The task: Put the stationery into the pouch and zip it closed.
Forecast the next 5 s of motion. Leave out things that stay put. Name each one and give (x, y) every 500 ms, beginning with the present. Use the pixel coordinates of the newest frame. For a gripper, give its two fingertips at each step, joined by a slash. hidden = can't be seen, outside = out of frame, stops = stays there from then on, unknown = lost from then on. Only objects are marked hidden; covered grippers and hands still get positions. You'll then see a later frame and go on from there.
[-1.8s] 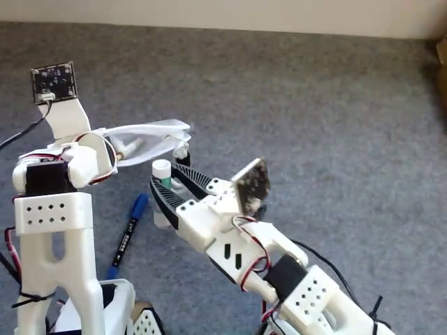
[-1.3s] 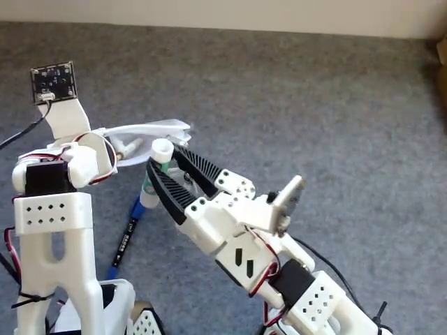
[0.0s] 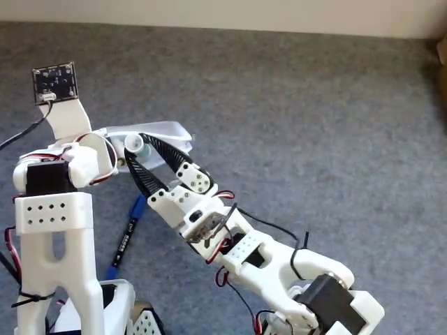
white mesh zipper pouch: (145, 144) (145, 143) (144, 143) (120, 143) (89, 140) (89, 140) (89, 139) (88, 138) stops
white and green glue stick: (139, 147) (144, 148) (147, 146) (125, 144) (99, 136) (99, 136) (99, 136) (98, 135) stops
blue-capped marker: (127, 236) (127, 236) (127, 236) (127, 236) (127, 236) (127, 236) (130, 236) (142, 238) (154, 239) (178, 238) (200, 213)
white pen: (131, 151) (132, 151) (130, 151) (107, 153) (81, 150) stops
left gripper: (115, 150)/(111, 146) (115, 150)/(112, 146) (113, 149)/(109, 145) (90, 152)/(86, 148) (64, 155)/(60, 151) stops
right gripper: (126, 149)/(140, 134) (132, 152)/(157, 125) (131, 170)/(158, 139) (125, 187)/(148, 156) (125, 210)/(145, 182) (127, 214)/(145, 190) (130, 217)/(146, 197) (136, 215)/(150, 200) (142, 212)/(155, 203) (159, 210)/(171, 204) (186, 186)/(197, 182)

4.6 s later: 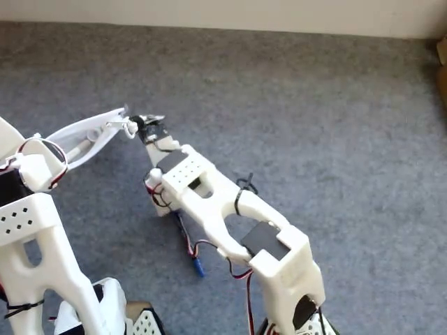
white mesh zipper pouch: (87, 137) (87, 137) (87, 137) (87, 137) (108, 137) (136, 142) (147, 157) stops
white and green glue stick: (96, 133) (96, 133) (96, 133) (96, 133) (117, 133) (144, 138) (156, 153) stops
blue-capped marker: (186, 237) (203, 207) (203, 204) (205, 205) (205, 187) (212, 161) (211, 154) (214, 152) (218, 154) stops
white pen: (78, 149) (78, 149) (78, 149) (78, 149) (97, 147) (121, 149) (132, 162) stops
left gripper: (63, 155)/(59, 151) (63, 155)/(59, 151) (63, 155)/(59, 151) (63, 155)/(59, 151) (83, 151)/(80, 147) (106, 152)/(102, 148) (113, 164)/(110, 160) stops
right gripper: (166, 209)/(177, 204) (191, 180)/(202, 177) (191, 179)/(202, 176) (192, 179)/(203, 176) (193, 156)/(204, 154) (204, 128)/(215, 127) (203, 120)/(214, 119) (206, 117)/(217, 115) (207, 122)/(221, 118) (208, 128)/(225, 122) (207, 134)/(226, 127)

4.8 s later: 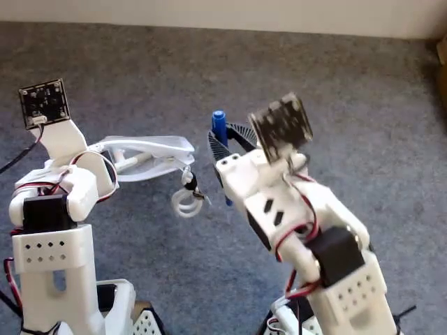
blue-capped marker: (223, 157) (212, 154) (179, 159) (157, 163) (148, 165) (138, 166) stops
right gripper: (209, 131)/(227, 124) (204, 139)/(225, 132) (171, 151)/(187, 141) (147, 160)/(159, 149) (142, 166)/(157, 147) (148, 174)/(173, 140) (159, 184)/(184, 149) (179, 186)/(204, 158) (181, 186)/(205, 160) (179, 188)/(199, 166) (176, 190)/(193, 172)

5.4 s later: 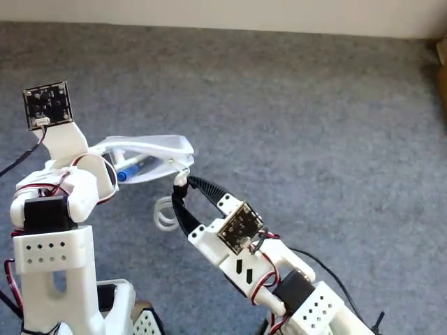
white mesh zipper pouch: (146, 157) (146, 157) (146, 158) (148, 159) (162, 156) (196, 150) (219, 153) (229, 162) (220, 176) (183, 197) (151, 214)
white and green glue stick: (154, 154) (154, 154) (154, 154) hidden hidden hidden hidden hidden (198, 173) (194, 213) (191, 248)
blue-capped marker: (137, 167) (137, 167) (137, 168) (139, 169) (168, 169) (203, 167) (217, 169) (223, 175) (212, 183) (176, 196) (146, 207)
white pen: (131, 161) (131, 161) (131, 161) (132, 163) (160, 166) hidden hidden hidden (226, 174) (184, 186) (149, 196)
left gripper: (114, 166)/(110, 162) (114, 166)/(110, 162) (114, 166)/(110, 162) (115, 165)/(112, 161) (151, 161)/(148, 157) (210, 163)/(207, 160) (226, 169)/(223, 166) (213, 173)/(210, 171) (191, 178)/(187, 176) (155, 184)/(151, 182) (125, 188)/(112, 186)
right gripper: (173, 192)/(188, 177) (172, 189)/(186, 176) (170, 188)/(184, 177) (175, 201)/(185, 192) (191, 221)/(198, 212) (198, 229)/(205, 220) (201, 224)/(209, 215) (206, 214)/(214, 205) (204, 198)/(212, 190) (191, 171)/(197, 165) (182, 152)/(187, 147)

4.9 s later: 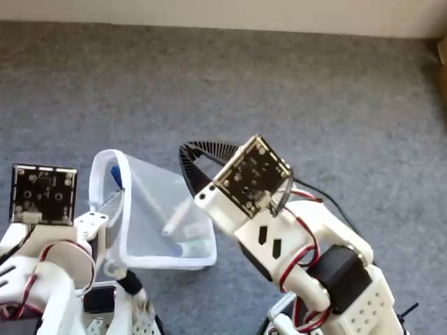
white mesh zipper pouch: (150, 215) (160, 208) (182, 200) (186, 190) (186, 190) (186, 189) (187, 187) (189, 184) (191, 181) stops
white and green glue stick: (191, 248) (195, 242) (198, 227) hidden hidden hidden hidden hidden hidden hidden hidden
blue-capped marker: (145, 208) (157, 199) (178, 188) (184, 180) (185, 179) (185, 178) (186, 176) (187, 174) stops
white pen: (147, 197) (160, 189) (183, 179) (190, 171) (191, 170) (191, 169) (191, 168) (192, 166) stops
left gripper: (124, 189)/(119, 188) (143, 179)/(96, 175) (182, 166)/(147, 160) (174, 147)/(159, 145) (174, 145)/(160, 142) (174, 142)/(161, 140) (175, 141)/(162, 138) (176, 141)/(163, 138) (177, 142)/(163, 139) stops
right gripper: (180, 148)/(185, 143) (202, 182)/(210, 174) (233, 223)/(251, 204) (197, 252)/(214, 229) (183, 253)/(207, 221) (169, 254)/(200, 213) (173, 246)/(209, 205) (189, 237)/(221, 202) (205, 232)/(225, 206) (217, 231)/(231, 211) (219, 232)/(233, 214)

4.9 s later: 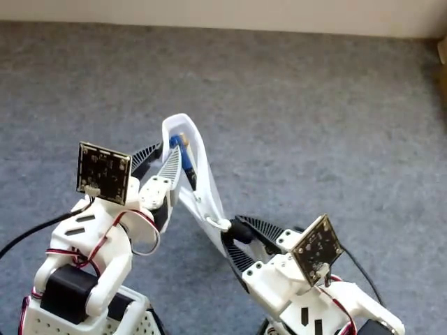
right gripper: (221, 234)/(235, 216) (213, 228)/(228, 208) (217, 233)/(227, 223) (215, 227)/(226, 212) (213, 224)/(230, 203) (213, 224)/(239, 195) (213, 224)/(245, 192) (214, 229)/(249, 194) (212, 236)/(248, 199) (205, 232)/(242, 194) (193, 232)/(213, 204)

